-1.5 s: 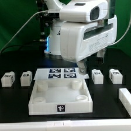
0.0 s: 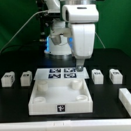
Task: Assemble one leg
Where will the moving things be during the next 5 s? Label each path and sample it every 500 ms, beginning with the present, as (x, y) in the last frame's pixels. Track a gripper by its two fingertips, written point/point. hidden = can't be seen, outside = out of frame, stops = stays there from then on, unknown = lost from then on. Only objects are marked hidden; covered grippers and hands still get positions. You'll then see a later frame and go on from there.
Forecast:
white square tabletop: (61, 97) (61, 97) (61, 97) (61, 97) (60, 97) (57, 97) (60, 98) (64, 98) (84, 103) (96, 106) (97, 107)
gripper: (79, 70)/(75, 63) (56, 85)/(55, 76) (65, 87)/(66, 78) (60, 91)/(61, 81) (58, 88)/(59, 84) (58, 86)/(58, 86) (58, 86)/(58, 86) (62, 87)/(62, 86) (86, 92)/(86, 91) (90, 95)/(90, 94) (91, 97)/(89, 93)

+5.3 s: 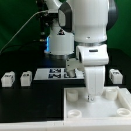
gripper: (91, 100)/(88, 90) (91, 101)/(88, 90) (91, 96)/(90, 86) (104, 79)/(112, 73) (109, 76)/(127, 71) (109, 77)/(130, 74) (114, 73)/outside (112, 73)/outside (109, 75)/(128, 74) (107, 77)/(126, 76) (112, 77)/(121, 76)

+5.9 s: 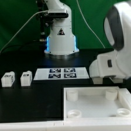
white table leg with tags: (116, 76) (116, 59) (115, 49) (117, 48) (125, 50) (128, 58) (128, 70) (126, 89) (124, 96) (126, 99) (125, 98)
gripper: (112, 76)/(121, 76) (115, 58)/(125, 56) (108, 42)/(118, 41) (108, 43)/(118, 42) (118, 43)/(130, 41) (122, 45)/outside (122, 61)/outside (119, 81)/outside (119, 88)/outside (120, 92)/outside (119, 91)/(130, 89)

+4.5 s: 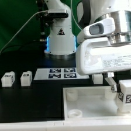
gripper: (120, 92)/outside (119, 91)/(130, 89) (114, 92)/outside (111, 92)/outside (111, 92)/outside (112, 77)/outside (113, 79)/outside (114, 90)/outside (113, 93)/outside (121, 92)/outside (119, 91)/outside

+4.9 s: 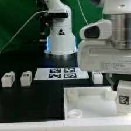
gripper: (119, 91)/outside (119, 88)/(129, 91) (127, 89)/outside (126, 88)/outside (119, 89)/outside (114, 95)/outside (121, 95)/outside (127, 95)/outside (126, 94)/outside (115, 95)/outside (114, 96)/outside

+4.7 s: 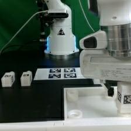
gripper: (114, 96)/outside (115, 96)/outside (123, 95)/outside (127, 97)/(130, 103) (121, 95)/outside (115, 96)/outside (113, 99)/outside (120, 98)/outside (124, 98)/(128, 104) (122, 96)/(130, 107) (115, 97)/outside

